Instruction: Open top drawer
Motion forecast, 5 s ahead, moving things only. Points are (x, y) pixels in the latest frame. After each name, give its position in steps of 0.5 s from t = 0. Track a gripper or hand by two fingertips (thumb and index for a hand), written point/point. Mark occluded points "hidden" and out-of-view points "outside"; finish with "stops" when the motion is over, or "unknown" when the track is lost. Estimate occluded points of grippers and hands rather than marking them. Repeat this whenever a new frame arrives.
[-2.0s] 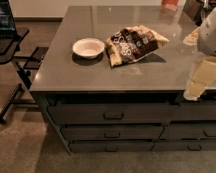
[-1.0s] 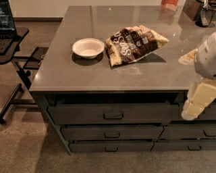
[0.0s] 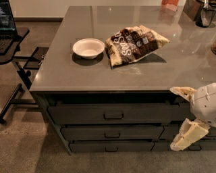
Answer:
robot gripper: (170, 89)/(172, 148) (168, 90)/(169, 148) (162, 92)/(161, 149) (161, 93)/(157, 146) (160, 94)/(153, 142) (159, 95)/(151, 139) (159, 95)/(151, 139) (156, 96)/(148, 139) (152, 97)/(145, 138) (148, 96)/(142, 136) (147, 96)/(141, 135)
human hand on the right: outside outside (154, 1)/(156, 2) (143, 2)/(144, 5) (133, 3)/(132, 7) (126, 3)/(124, 8) stops

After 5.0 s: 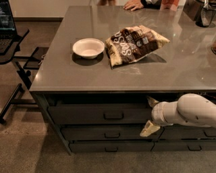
dark gray drawer: (113, 110) (113, 110) (113, 111) (113, 112) (113, 113) (113, 114) (113, 115) (113, 115) (113, 116) (113, 116) (113, 118)
robot gripper: (147, 96)/(141, 135) (146, 97)/(140, 132) (144, 100)/(139, 122) (144, 102)/(140, 121) (143, 105)/(141, 119) (144, 106)/(141, 121) (144, 108)/(141, 123) (144, 108)/(141, 124) (144, 107)/(142, 128) (150, 107)/(145, 135) (152, 111)/(147, 133)
human hand on the right: (126, 4)/(123, 8) (126, 4)/(123, 8) (126, 4)/(123, 8) (126, 4)/(124, 8) (127, 3)/(125, 8) (130, 3)/(132, 6) (133, 2)/(139, 4) outside outside outside outside

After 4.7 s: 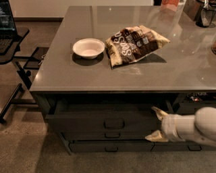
dark gray drawer: (113, 116) (113, 119) (113, 120) (113, 120) (113, 120) (114, 121) (114, 123) (113, 125) (112, 128) stops
robot gripper: (152, 107)/(145, 138) (152, 113)/(148, 131) (152, 115)/(149, 130) (152, 116)/(149, 130) (151, 116)/(148, 133) (153, 115)/(149, 146) (154, 119)/(150, 147) (153, 126)/(151, 141) (152, 132)/(152, 148) stops

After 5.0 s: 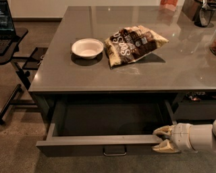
dark gray drawer: (113, 128) (114, 128) (114, 127) (114, 128) (114, 131) (114, 134) (114, 136) (114, 139) stops
robot gripper: (153, 133)/(153, 148) (156, 128)/(154, 155) (159, 123)/(155, 163) (165, 131)/(160, 160) (164, 137)/(162, 155) (164, 143)/(163, 158) (165, 147)/(164, 163) (167, 153)/(168, 170) (169, 154)/(169, 172) (169, 152)/(169, 172) (170, 149)/(168, 172)

